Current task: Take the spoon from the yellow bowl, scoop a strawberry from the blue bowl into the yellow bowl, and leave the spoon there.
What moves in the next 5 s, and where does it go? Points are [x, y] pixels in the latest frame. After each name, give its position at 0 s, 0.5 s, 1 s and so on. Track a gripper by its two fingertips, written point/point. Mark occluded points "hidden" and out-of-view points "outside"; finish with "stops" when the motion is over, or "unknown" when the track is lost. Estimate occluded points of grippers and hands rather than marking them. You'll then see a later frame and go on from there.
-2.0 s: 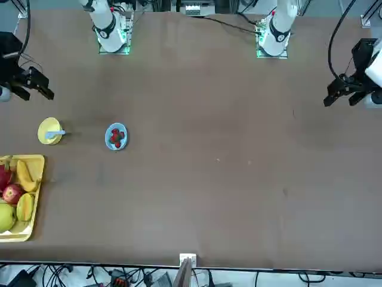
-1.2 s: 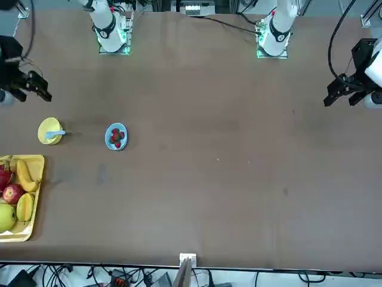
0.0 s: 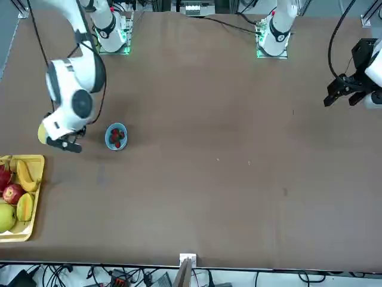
left gripper: [63, 127]/[61, 135] [58, 124]/[58, 133] [57, 127]/[56, 134] [56, 128]/[55, 134] [54, 129]/[54, 134] stops

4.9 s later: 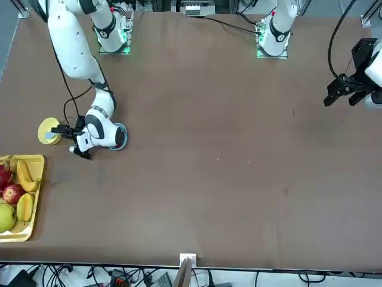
light blue spoon: [54, 134] [54, 134] [54, 134] [54, 134] [54, 134] [53, 134] [53, 134] [50, 134] [46, 134] [43, 133] hidden
left gripper: [52, 128]/[51, 132] [52, 128]/[51, 132] [52, 128]/[52, 132] [53, 128]/[52, 132] [53, 129]/[52, 132] [53, 129]/[53, 132] [53, 130]/[53, 133] [50, 131]/[50, 134] [46, 132]/[45, 134] [42, 132]/[41, 135] [55, 131]/[54, 134]

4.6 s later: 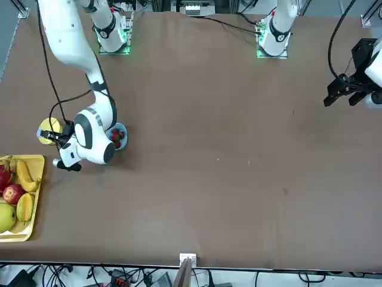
light blue spoon: [43, 133] hidden hidden hidden [113, 131] [115, 131] stops
left gripper: [41, 132]/[41, 135] [59, 131]/[58, 133] [77, 130]/[76, 132] [95, 129]/[94, 131] [109, 129]/[109, 131] [114, 129]/[114, 132] stops

